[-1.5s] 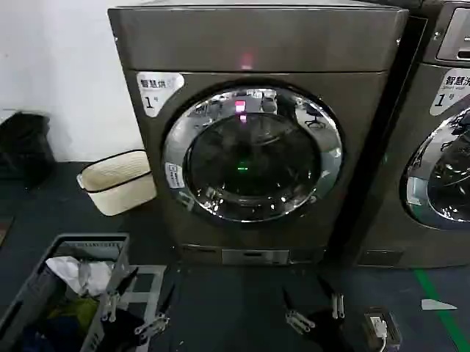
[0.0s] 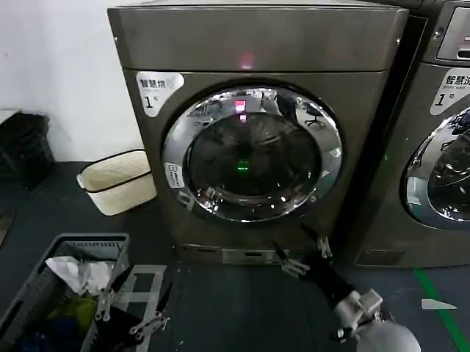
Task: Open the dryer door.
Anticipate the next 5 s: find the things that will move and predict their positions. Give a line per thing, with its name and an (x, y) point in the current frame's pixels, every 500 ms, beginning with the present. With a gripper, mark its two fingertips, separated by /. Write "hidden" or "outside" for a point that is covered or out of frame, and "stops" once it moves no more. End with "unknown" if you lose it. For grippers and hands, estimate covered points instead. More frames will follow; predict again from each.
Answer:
left gripper: (134, 264)/(173, 282) (133, 264)/(172, 281) (131, 264)/(171, 280) (131, 264)/(171, 280) (131, 263)/(171, 280) (130, 263)/(170, 279) (129, 262)/(169, 279) (128, 261)/(168, 278) stops
right gripper: (271, 239)/(301, 224) (261, 227)/(290, 208) (250, 216)/(280, 192) (237, 208)/(266, 183) (221, 202)/(249, 174) (206, 196)/(235, 168) (192, 192)/(220, 164) (178, 187)/(206, 159) (170, 187)/(197, 157) (165, 188)/(191, 158) (160, 192)/(184, 160)

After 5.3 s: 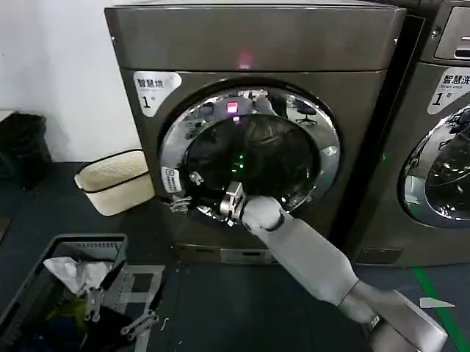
round chrome and glass dryer door: (250, 157) (247, 162) (248, 169) (249, 178) (253, 188) (261, 200) (267, 207) (269, 209) (278, 215) (291, 223) (318, 231)
left gripper: (125, 260)/(164, 276) (122, 256)/(162, 274) (117, 250)/(155, 268) (108, 241)/(145, 259) (104, 226)/(139, 244) (119, 211)/(150, 233) (147, 208)/(173, 233) (178, 209)/(202, 239) (207, 209)/(230, 242) (235, 209)/(258, 244) (263, 208)/(287, 243)
right gripper: (157, 197)/(179, 164) (153, 210)/(176, 174) (166, 231)/(182, 188) (178, 250)/(188, 203) (192, 272)/(198, 219) (212, 296)/(212, 235) (235, 303)/(231, 245) (270, 279)/(277, 234) outside outside outside

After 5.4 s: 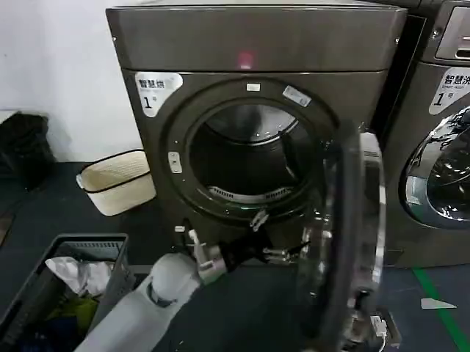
round chrome and glass dryer door: (347, 238) (388, 237) (414, 227) (426, 211) (427, 197) stops
left gripper: (286, 206)/(311, 241) (320, 203)/(344, 238) (347, 199)/(371, 234) (357, 190)/(382, 225) (355, 185)/(382, 219) (356, 192)/(382, 226) (359, 199)/(384, 233) (283, 205)/(306, 237) (199, 224)/(223, 247) (133, 251)/(147, 267) (96, 273)/(105, 290)

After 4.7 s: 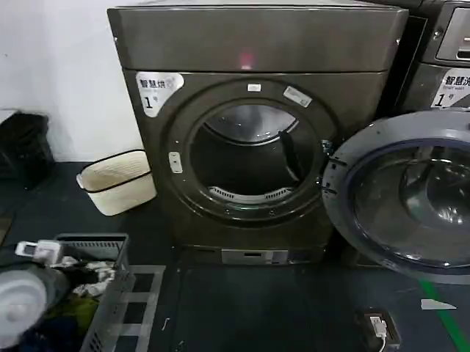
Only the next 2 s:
left gripper: (112, 263)/(120, 275) (85, 280)/(95, 299) (76, 282)/(85, 301) (68, 284)/(75, 304) (62, 285)/(69, 305)

